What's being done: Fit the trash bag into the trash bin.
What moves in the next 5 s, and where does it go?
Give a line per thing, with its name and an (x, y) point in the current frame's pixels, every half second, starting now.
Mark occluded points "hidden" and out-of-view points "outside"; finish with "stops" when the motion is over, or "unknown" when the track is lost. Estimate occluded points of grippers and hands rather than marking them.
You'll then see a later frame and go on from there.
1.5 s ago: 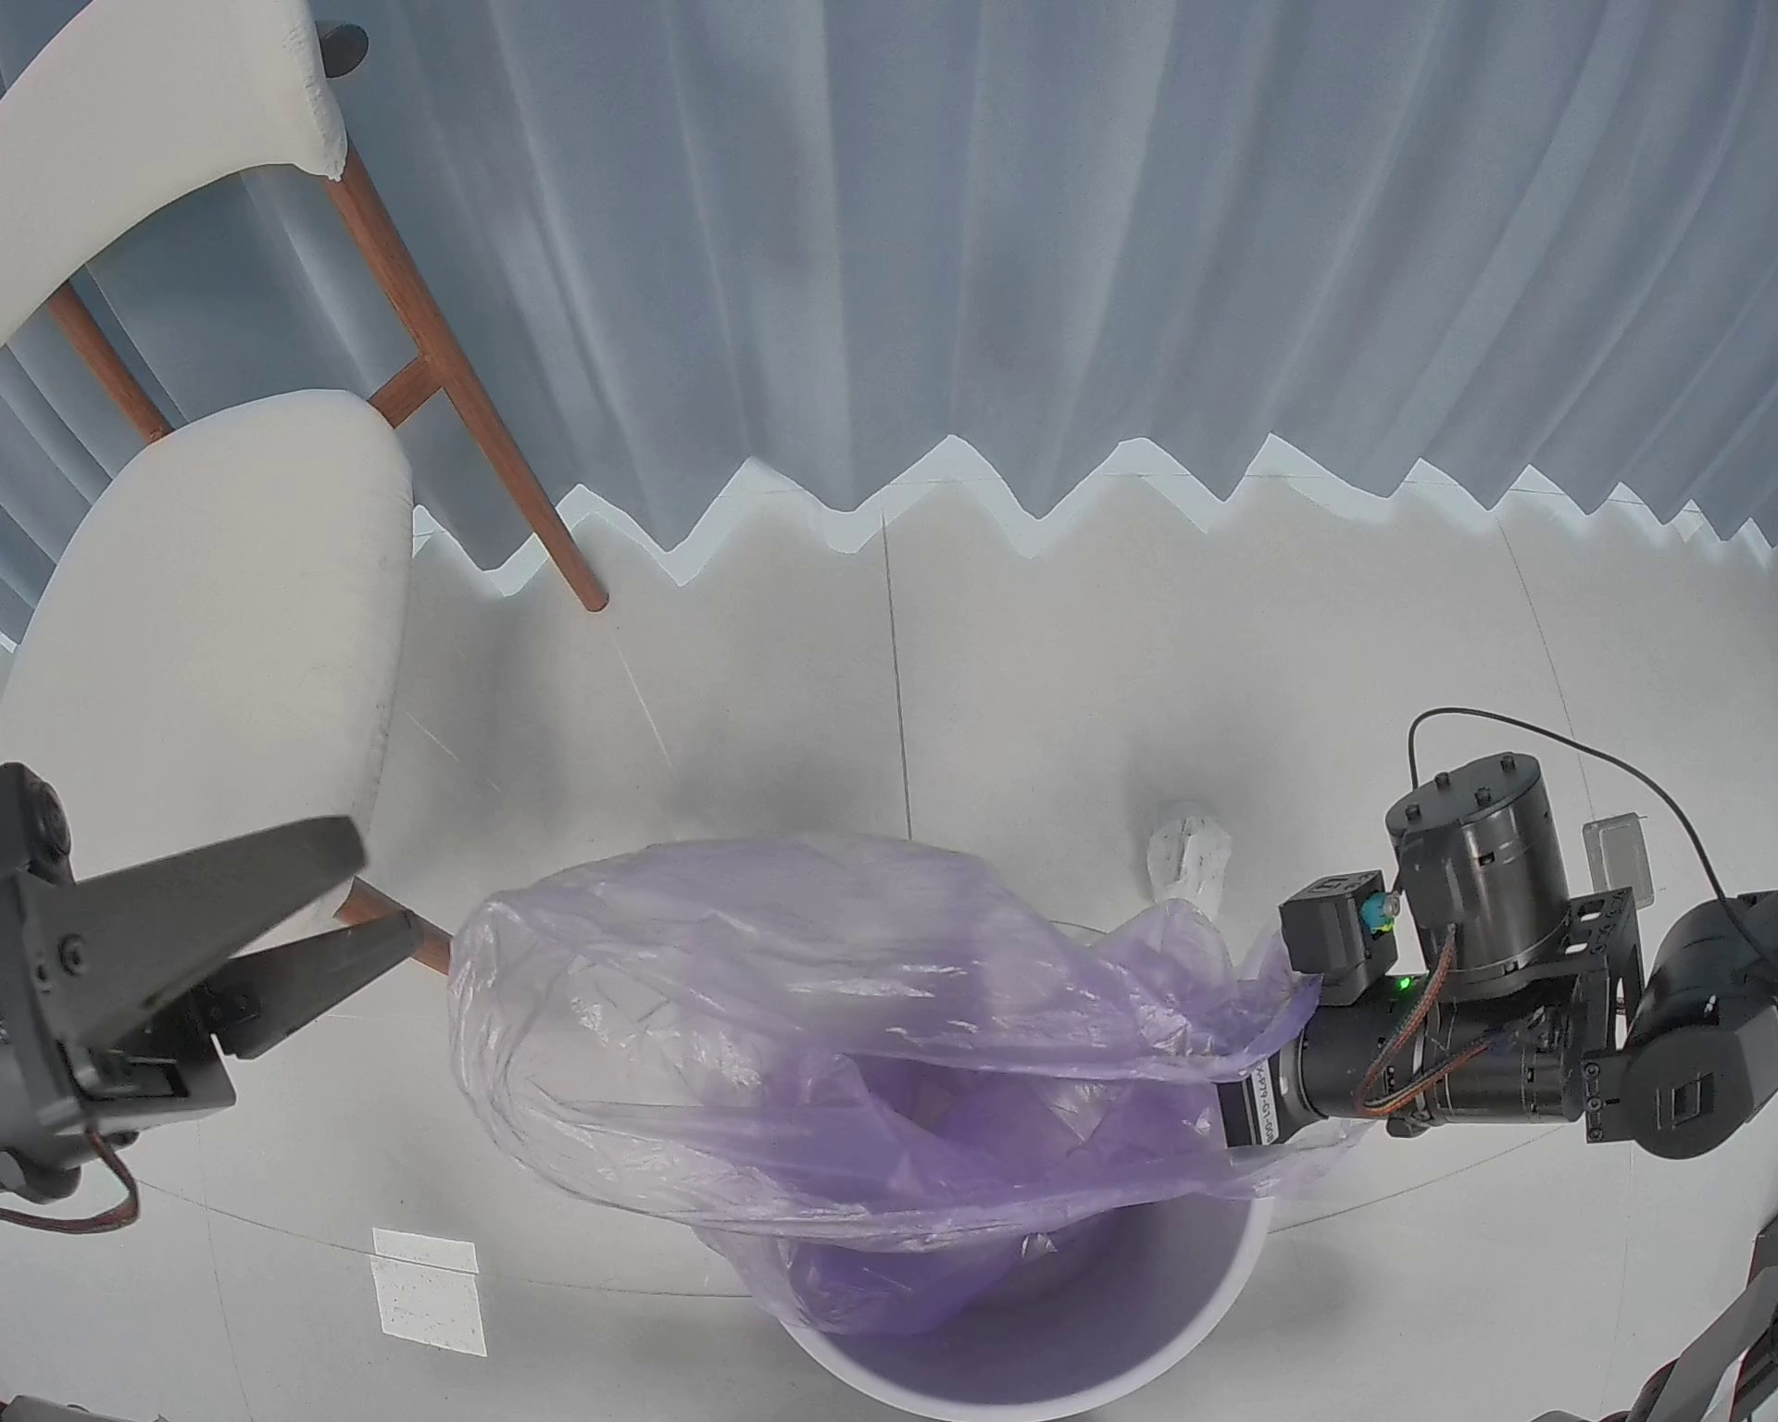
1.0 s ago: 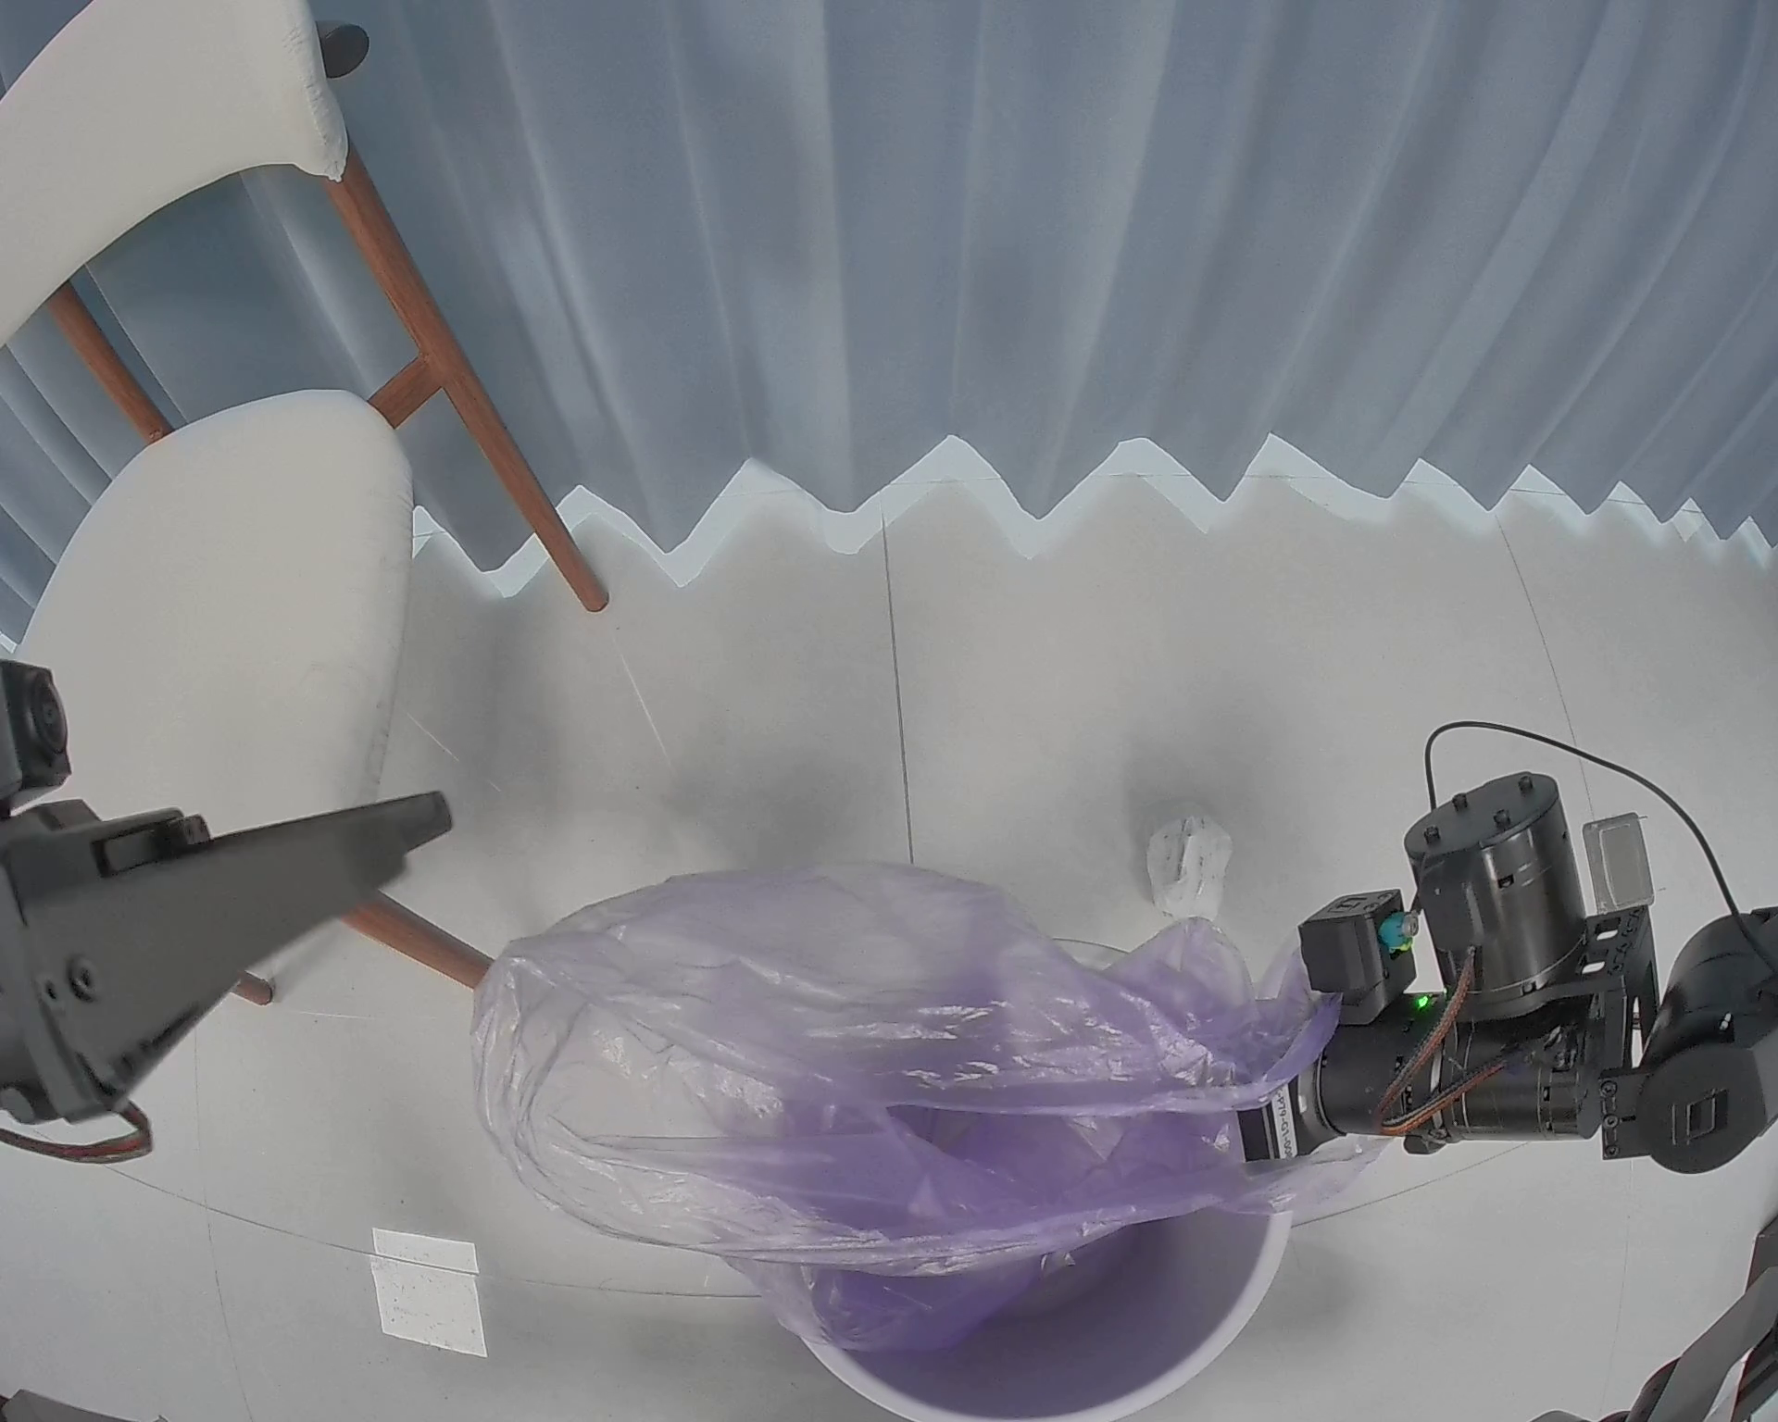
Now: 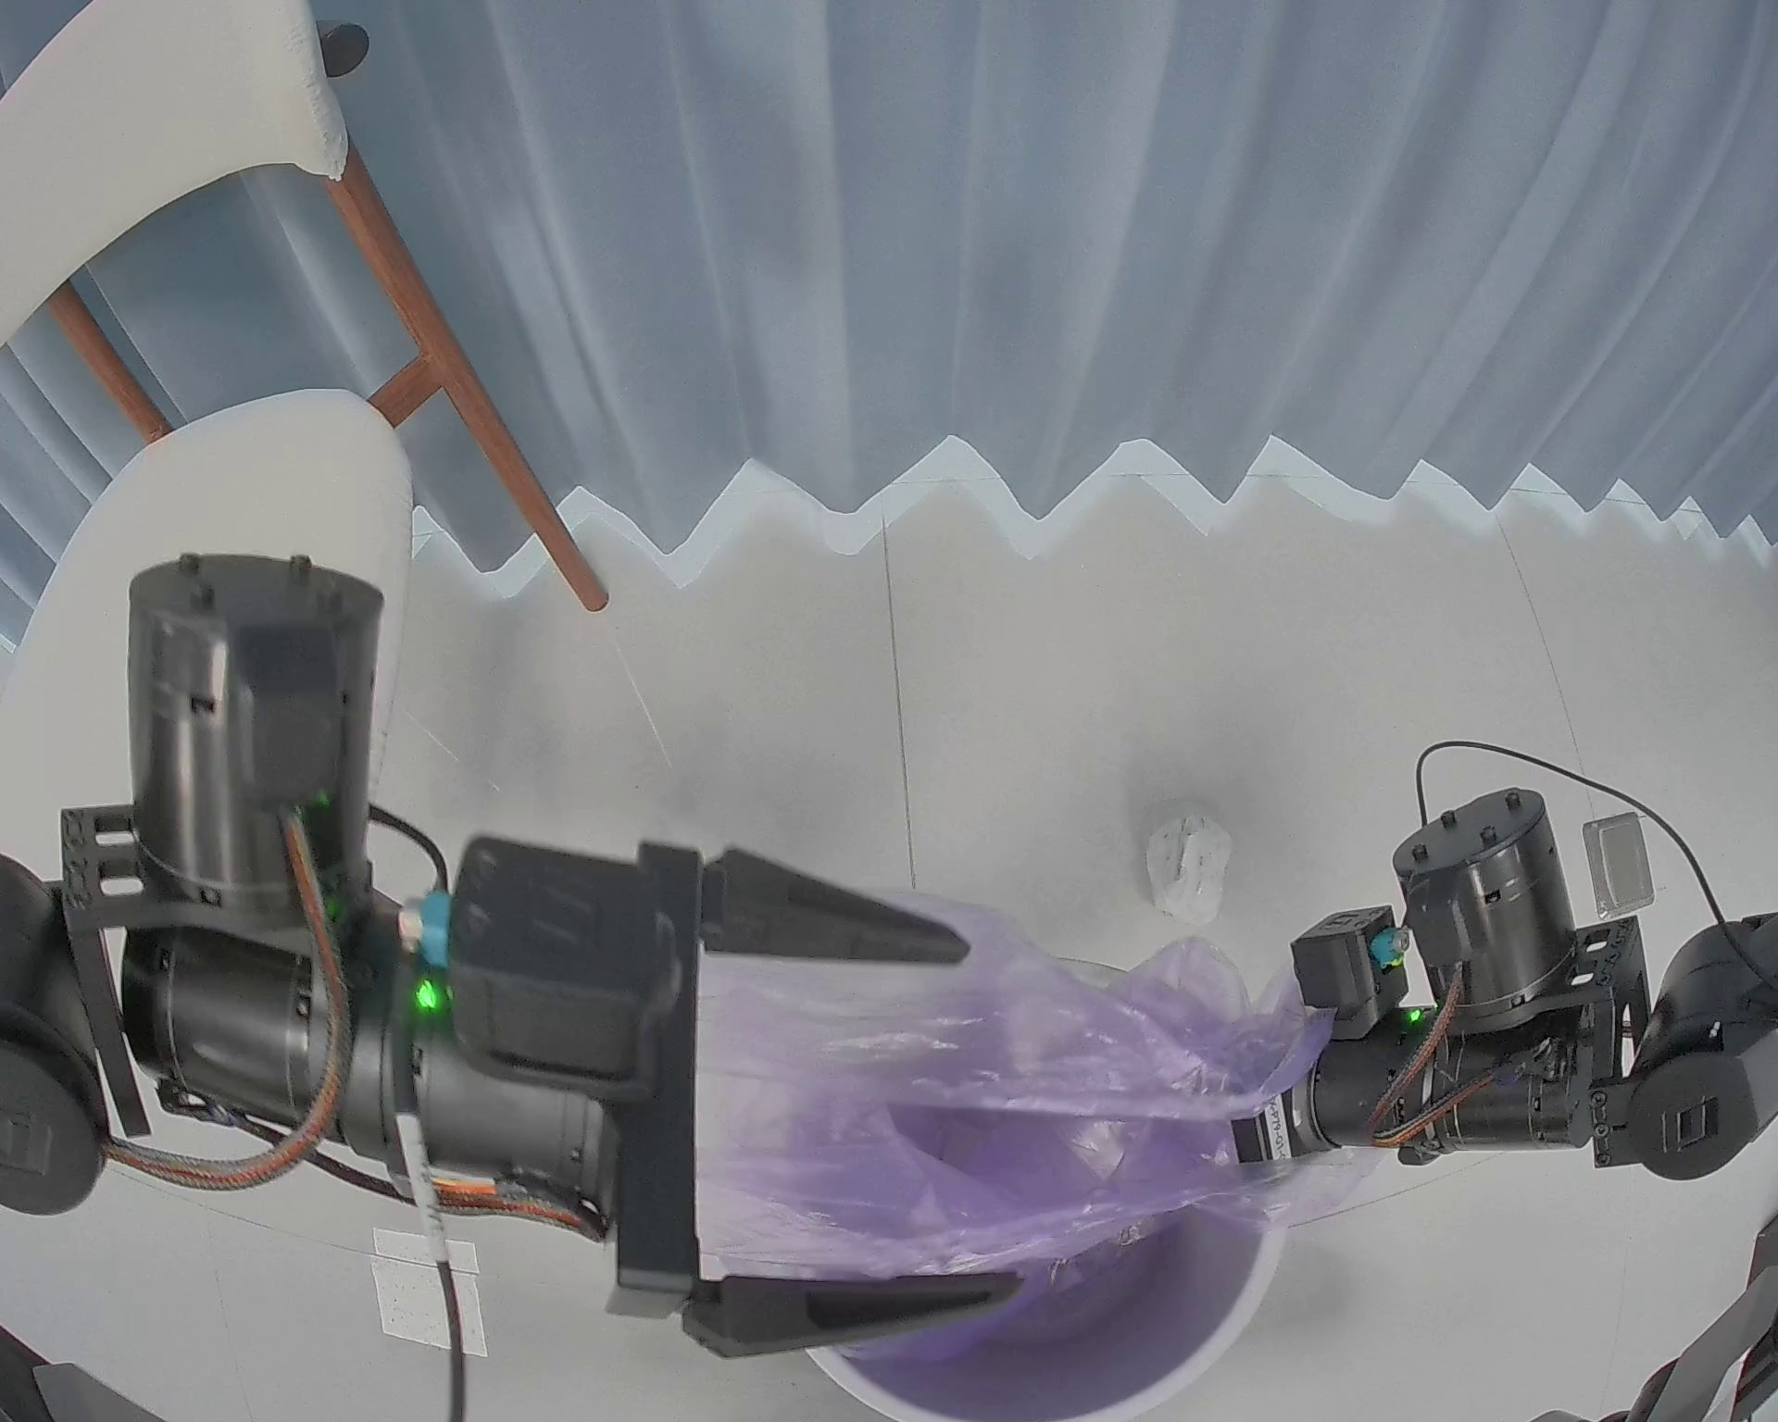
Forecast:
purple trash bag: (903, 1105) (914, 1122) (926, 1138) (941, 1128) (958, 1100) (975, 1072) (1002, 1020) (1032, 963) (1066, 914) (1104, 905) (1097, 917)
white round trash bin: (1022, 1194) (1026, 1203) (1029, 1213) (1031, 1213) (1031, 1207) (1031, 1201) (1060, 1149) (1096, 1085) (1128, 1025) (1140, 994) (1131, 1004)
robot's left gripper: (904, 1098) (922, 1054) (942, 1059) (949, 1057) (948, 908) (862, 877) (785, 907) (770, 889) (639, 653) (753, 737) (785, 750)
robot's right gripper: (1226, 1077) (1223, 1081) (1221, 1083) (1228, 1107) (1235, 1116) (1237, 1077) (1298, 960) (1315, 932) (1362, 903) stops

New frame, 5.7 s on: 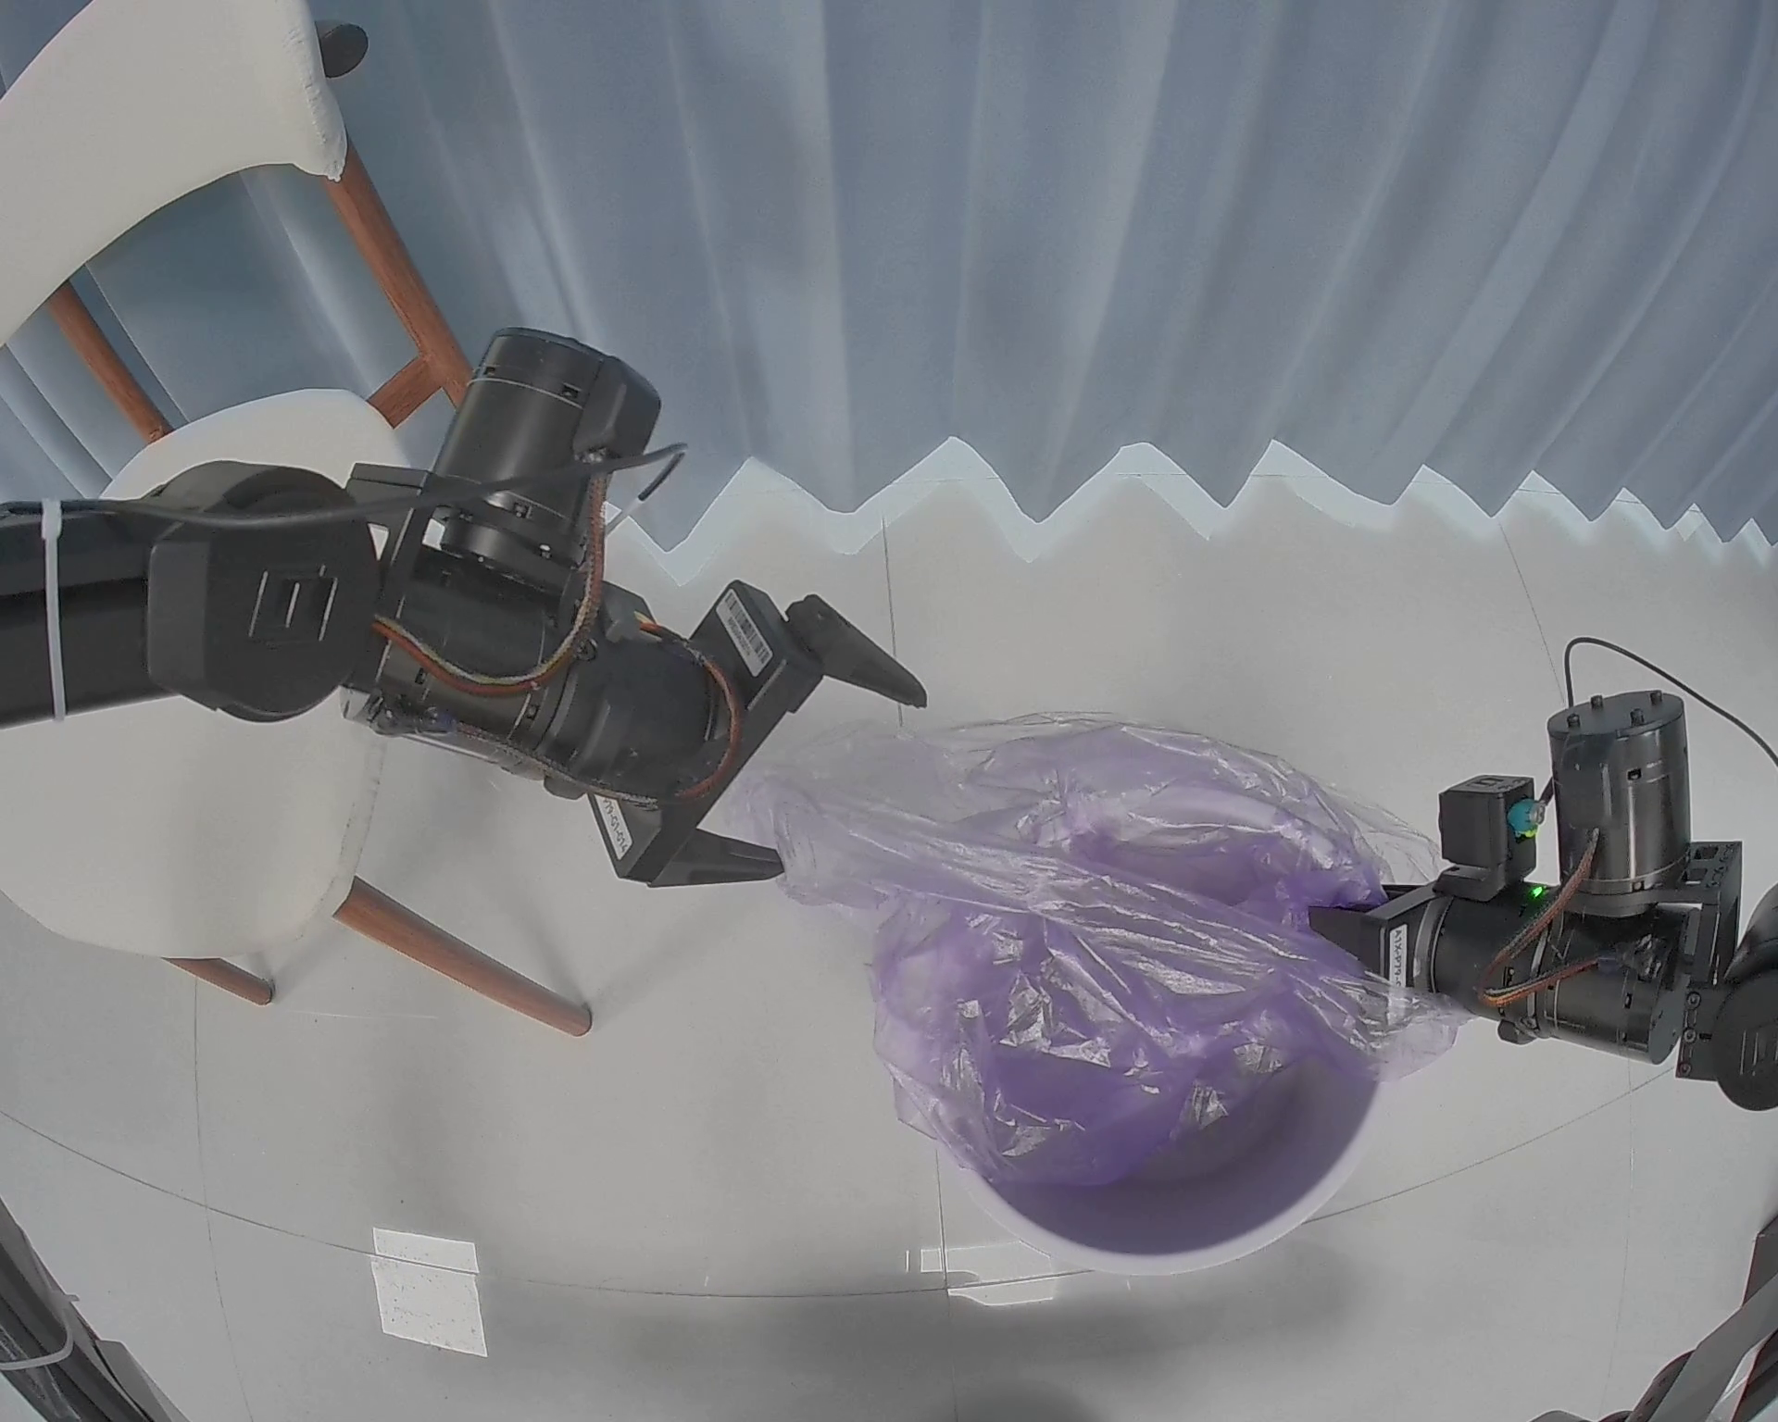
purple trash bag: (1095, 933) (1120, 930) (1106, 908) (1100, 826) (1086, 772) (1077, 757) (1073, 807) (1070, 942) (1065, 1001) stops
white round trash bin: (1125, 1019) (1120, 1000) (1125, 919) (1109, 828) (1090, 793) (1093, 790) (1099, 829) (1098, 957) (1091, 999) (1096, 989) (1106, 975)
robot's left gripper: (811, 771) (827, 887) (784, 1105) (728, 996) (752, 896) (682, 776) (643, 933) (653, 1005) (704, 866) (733, 859) (725, 884)
robot's right gripper: (1357, 919) (1354, 904) (1360, 827) (1360, 752) (1353, 747) (1359, 748) (1368, 789) (1359, 858) (1348, 887) (1362, 877) (1388, 846)

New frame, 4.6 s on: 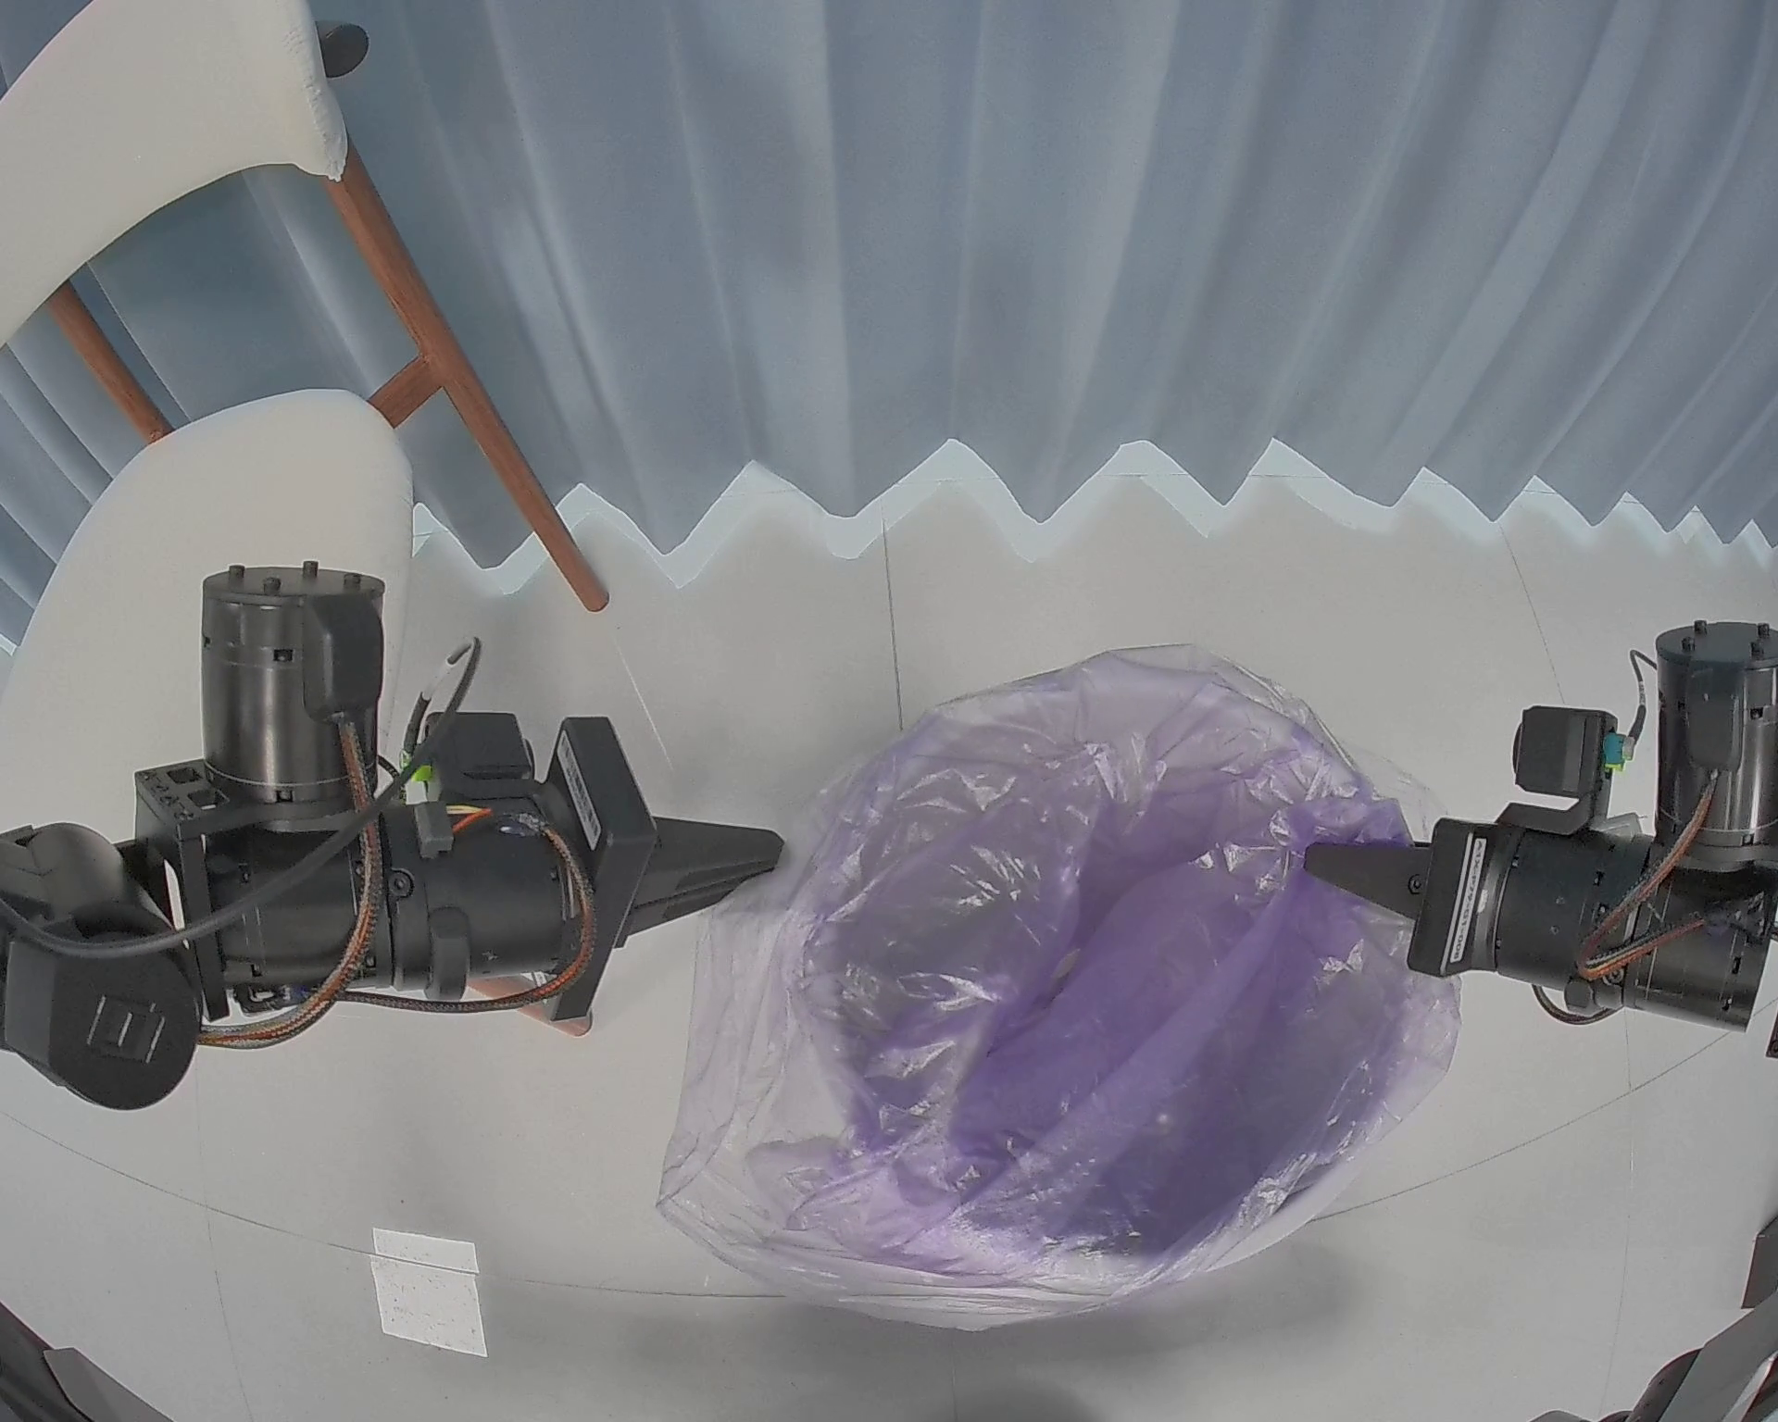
white round trash bin: (1097, 986) (1108, 972) (1125, 980) (1125, 1005) (1117, 997) (1116, 987) (1122, 1003) (1114, 1011) (1106, 978) (1111, 961) (1117, 944)
robot's left gripper: (732, 861) (725, 876) (693, 787) (826, 812) (784, 787) (765, 791) (728, 799) (765, 833) (740, 832) (764, 845) (735, 844)
robot's right gripper: (1365, 870) (1394, 846) (1403, 856) (1393, 880) (1389, 882) (1395, 868) (1393, 880) (1380, 892) (1374, 856) (1393, 819) (1397, 803)

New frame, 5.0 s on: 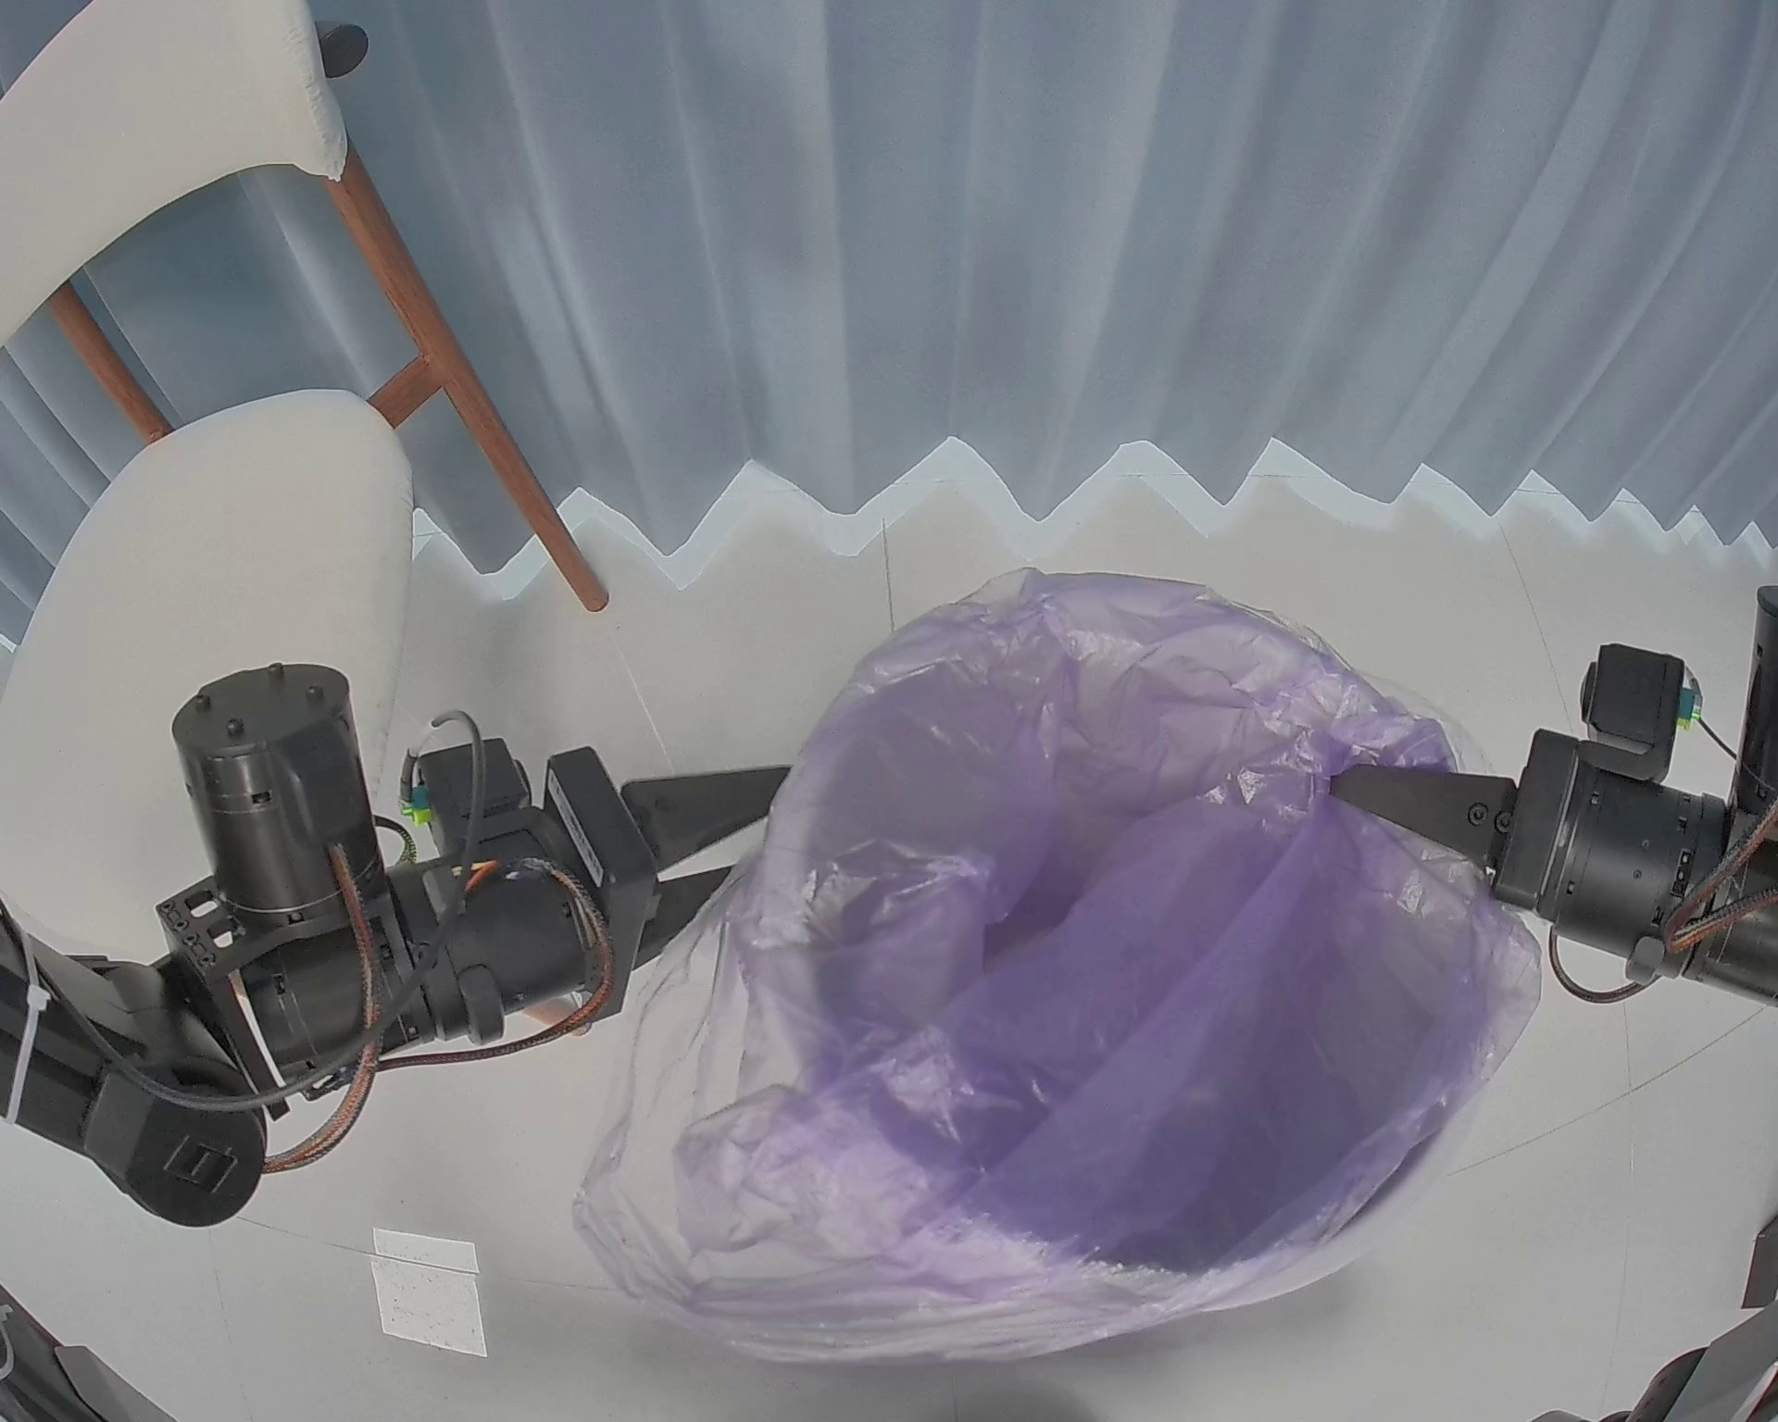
purple trash bag: (1067, 978) (1085, 839) (1104, 700) (1089, 656) (1076, 680) (1072, 678) (1084, 667) (1086, 653) (1089, 670) (1093, 696) (1097, 722)
white round trash bin: (1117, 944) (1125, 838) (1133, 731) (1113, 697) (1096, 717) (1094, 715) (1099, 705) (1093, 692) (1095, 686) stops
robot's left gripper: (735, 844) (619, 745) (774, 785) (920, 857) (1067, 840) (1143, 878) (1125, 823) (1164, 796) (1244, 858) (1245, 1070) (1199, 1076)
robot's right gripper: (1397, 803) (1426, 755) (1391, 676) (1349, 669) (1331, 672) (1330, 669) (1340, 658) (1340, 648) (1342, 653) (1351, 640) (1358, 630)

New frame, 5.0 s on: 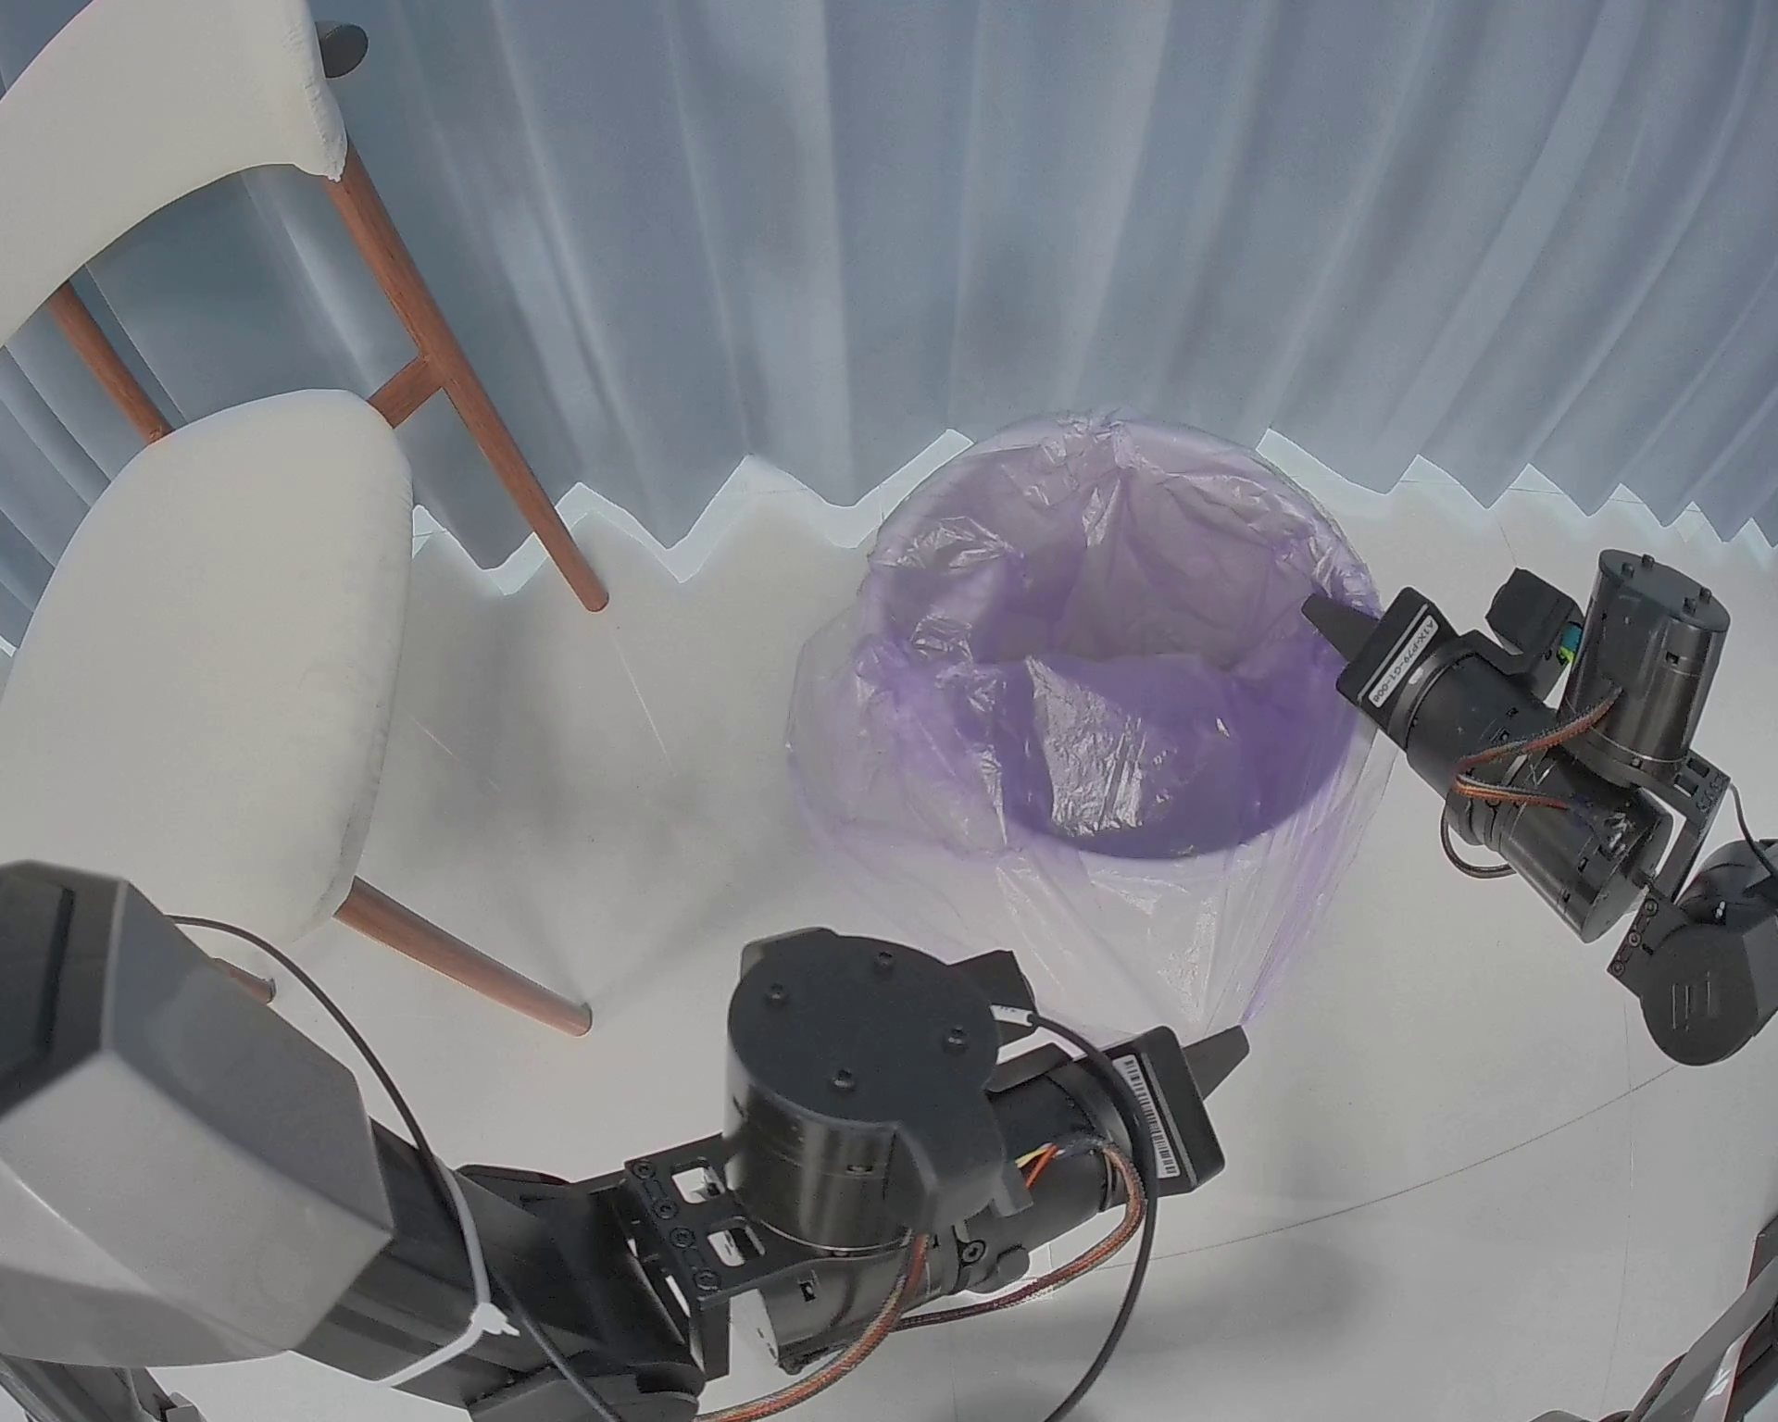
purple trash bag: (1097, 722) (1102, 706) (1110, 772) (1118, 872) (1122, 913) (1128, 916) (1136, 911) (1139, 916) (1139, 930) (1122, 918) (1119, 893)
white round trash bin: (1103, 680) (1114, 669) (1116, 729) (1120, 837) (1122, 897) (1130, 904) (1139, 900) (1139, 909) (1131, 919) (1115, 904) (1110, 877)
robot's left gripper: (1199, 1076) (1177, 1116) (1001, 1108) (751, 900) (879, 961) (914, 991) (931, 980) (919, 958) (869, 949) (846, 933) (845, 921)
robot's right gripper: (1358, 630) (1368, 626) (1364, 688) (1344, 754) (1333, 782) (1335, 781) (1332, 780) (1327, 827) (1462, 737) (1462, 723) (1414, 722)

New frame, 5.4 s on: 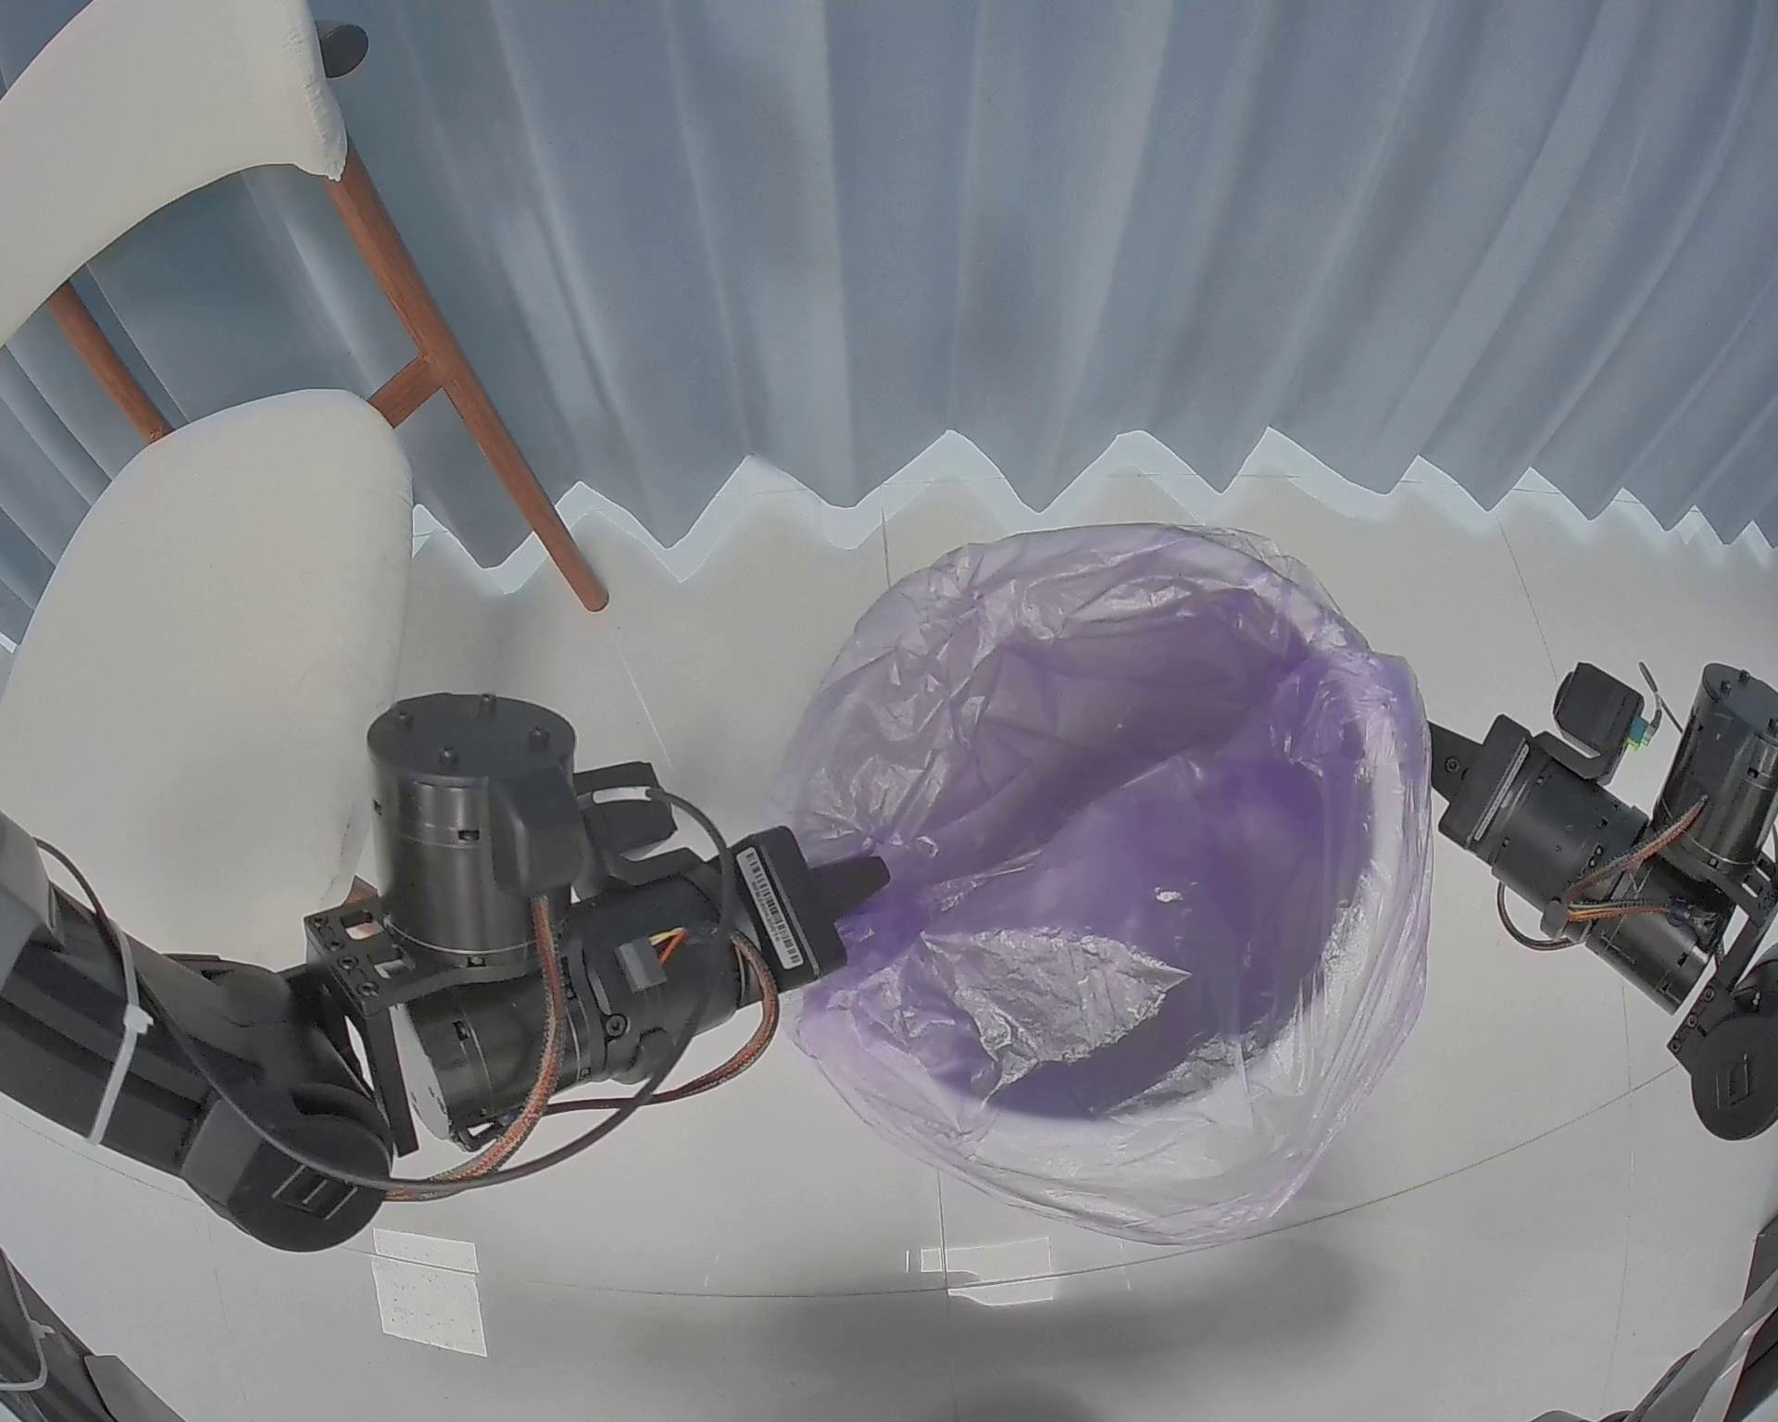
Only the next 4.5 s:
purple trash bag: (1111, 875) (1108, 839) (1097, 833) (1042, 783) (1024, 837) (1001, 827) (968, 818) (937, 807) (920, 806) (917, 808)
white round trash bin: (1108, 858) (1103, 825) (1095, 814) (1036, 769) (1021, 820) (998, 809) (970, 800) (950, 794) stops
robot's left gripper: (838, 890) (826, 862) (817, 851) (780, 797) (837, 799) (838, 770) (800, 771) (796, 725) (779, 855) (696, 785)
robot's right gripper: (1398, 737) (1427, 726) (1446, 735) (1558, 764) (1517, 824) (1435, 848) (1386, 850) (1331, 860) (1266, 858) (1231, 866)

